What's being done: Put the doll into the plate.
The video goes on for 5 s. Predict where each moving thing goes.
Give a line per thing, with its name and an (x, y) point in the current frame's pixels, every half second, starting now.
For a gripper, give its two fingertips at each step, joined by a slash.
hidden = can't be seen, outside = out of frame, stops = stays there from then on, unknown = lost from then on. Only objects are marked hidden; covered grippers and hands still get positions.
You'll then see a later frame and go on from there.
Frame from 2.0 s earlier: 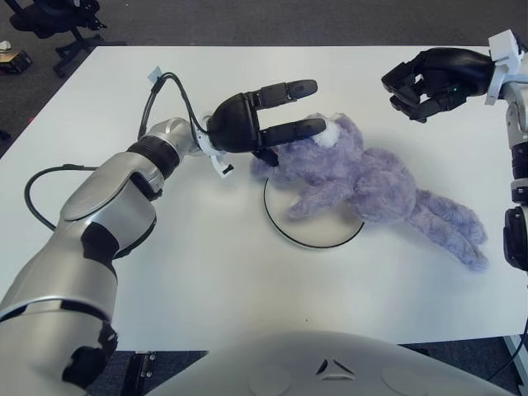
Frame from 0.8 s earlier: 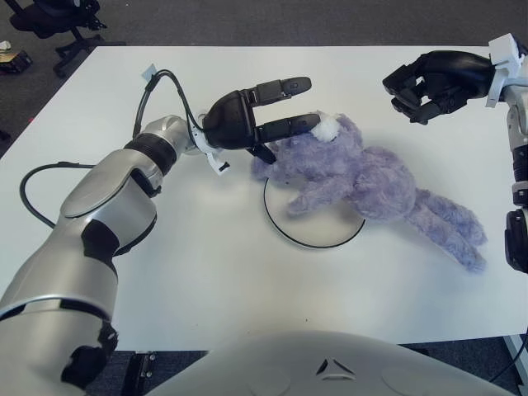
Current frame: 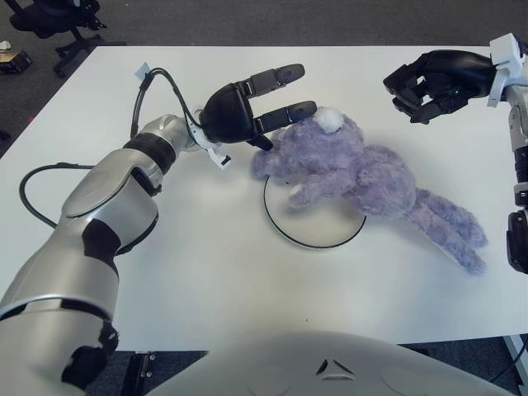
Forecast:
purple plush rabbit: (361, 177) (362, 177) (363, 177) (372, 185) (380, 193) (386, 190) (388, 189) (392, 191) (387, 188) (381, 193) (380, 201)
white plate with dark rim: (315, 198) (315, 198) (317, 198) (323, 201) (331, 210) (342, 222) (346, 225) (349, 229) (354, 237) (367, 259) (379, 277)
left gripper: (271, 148)/(315, 106) (272, 144)/(317, 105) (276, 143)/(323, 106) (284, 149)/(334, 115) (287, 159)/(339, 125) (290, 175)/(341, 127) (291, 179)/(342, 126) (301, 183)/(343, 135) (301, 185)/(332, 143) (298, 190)/(325, 149) (294, 198)/(318, 161)
right gripper: (394, 102)/(396, 97) (396, 102)/(398, 97) (397, 105)/(399, 100) (396, 106)/(398, 101) (396, 106)/(398, 101) (397, 106)/(399, 101) (399, 105)/(400, 101) (399, 105)/(402, 100) (403, 107)/(406, 102) (406, 108)/(408, 103) (407, 110)/(409, 105)

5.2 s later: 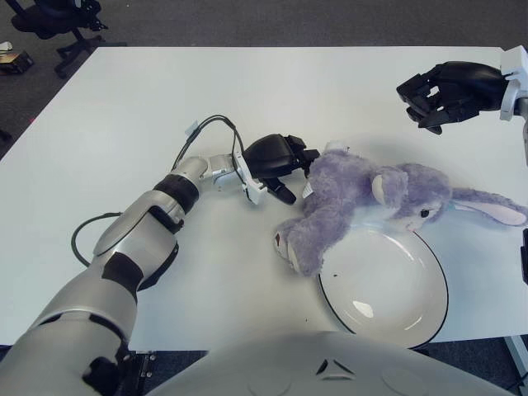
left gripper: (293, 201)/(314, 167) (305, 180)/(310, 164) (307, 168)/(306, 160) (303, 163)/(300, 157) (300, 158)/(294, 153) (288, 153)/(281, 149) (283, 148)/(275, 144) (281, 145)/(271, 140) (278, 141)/(268, 136) stops
right gripper: (408, 111)/(410, 106) (408, 113)/(411, 107) (409, 122)/(413, 113) (411, 137)/(416, 123) (412, 151)/(419, 133) (420, 146)/(419, 126) (427, 152)/(411, 114) (437, 162)/(407, 102) (448, 168)/(414, 104) (446, 181)/(412, 115) (440, 195)/(406, 127)

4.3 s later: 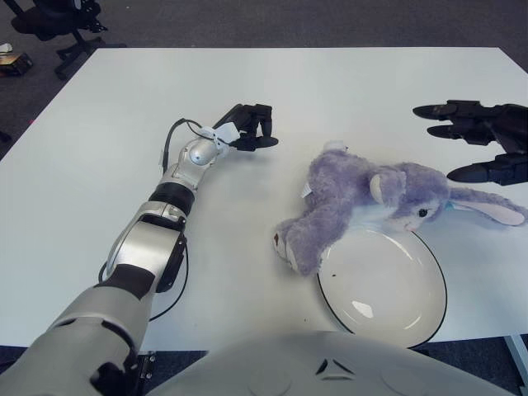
purple plush rabbit: (380, 203) (380, 203) (380, 203) (380, 203) (380, 203) (380, 199) (381, 192) (381, 182) (382, 173) (385, 165) (393, 150)
left gripper: (277, 141)/(267, 136) (278, 139)/(268, 134) (279, 136)/(269, 131) (280, 134)/(270, 129) stops
right gripper: (448, 176)/(414, 111) (442, 189)/(409, 122) (437, 203)/(403, 134) (431, 216)/(398, 145) (428, 222)/(394, 155) (419, 222)/(392, 158) (411, 215)/(394, 155) (406, 205)/(398, 152) (401, 195)/(403, 148) (401, 183)/(404, 144) (408, 165)/(414, 140)

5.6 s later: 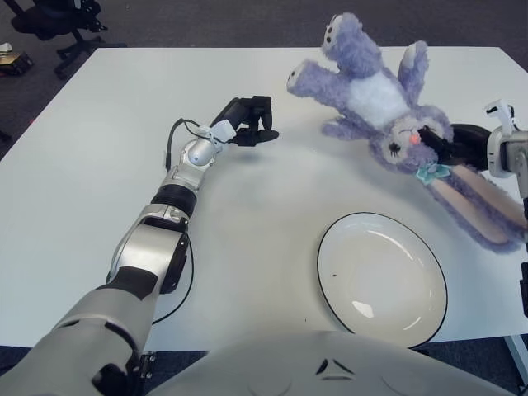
purple plush rabbit: (399, 125) (398, 121) (396, 116) (394, 111) (393, 111) (390, 111) (389, 111) (379, 114) (378, 112) (379, 108) (380, 104)
left gripper: (278, 134)/(268, 130) (276, 145)/(268, 134) (275, 156)/(268, 139) (273, 167)/(267, 144) (285, 184)/(281, 158) (308, 191)/(307, 166) (328, 193)/(328, 169) (344, 218)/(343, 193) (336, 208)/(334, 186) (339, 186)/(336, 165) (342, 164)/(337, 144)
right gripper: (419, 130)/(422, 134) (416, 124)/(419, 130) (413, 117)/(416, 125) (410, 111)/(413, 120) (408, 109)/(411, 119) (405, 108)/(408, 118) (403, 107)/(407, 118) (395, 113)/(401, 118) (394, 113)/(399, 116) (394, 108)/(400, 110) (394, 104)/(401, 104)

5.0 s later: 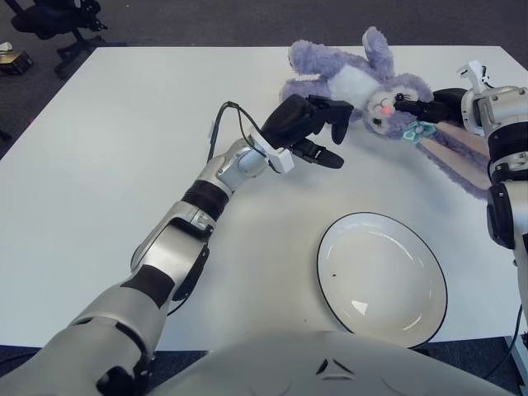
purple plush rabbit: (380, 104) (381, 103) (379, 102) (375, 103) (364, 113) (359, 121) (356, 130) (357, 139) (357, 149) (352, 158) (328, 207)
left gripper: (342, 164)/(337, 144) (346, 171)/(343, 150) (345, 186)/(343, 163) (339, 186)/(338, 163) (340, 164)/(336, 141) (337, 151)/(332, 128) (324, 128)/(317, 107) (313, 111)/(302, 91) stops
right gripper: (394, 104)/(401, 104) (394, 103)/(400, 103) (392, 102)/(399, 102) (389, 103)/(395, 102) (378, 112)/(382, 105) (373, 121)/(377, 112) (371, 130)/(374, 119) (373, 139)/(371, 123) (378, 152)/(368, 134) (382, 159)/(361, 141) (389, 170)/(346, 160)

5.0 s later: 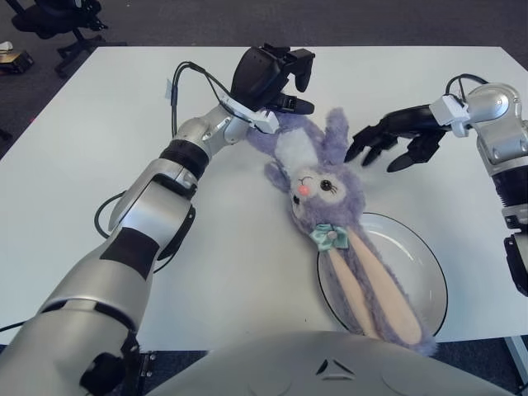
left gripper: (314, 109)/(301, 91) (314, 112)/(302, 95) (315, 115)/(303, 98) (315, 117)/(304, 100) (314, 120)/(304, 101) (304, 130)/(298, 107) (303, 133)/(300, 109) (299, 137)/(323, 106) (287, 153)/(347, 105) (275, 160)/(344, 114) (270, 163)/(338, 118)
right gripper: (389, 170)/(346, 160) (366, 167)/(347, 132) (363, 149)/(353, 110) (371, 136)/(370, 96) (384, 121)/(388, 79) (391, 115)/(399, 73) (393, 113)/(401, 72) (395, 113)/(404, 73) (398, 114)/(408, 75) (401, 116)/(410, 79) (403, 118)/(412, 82)

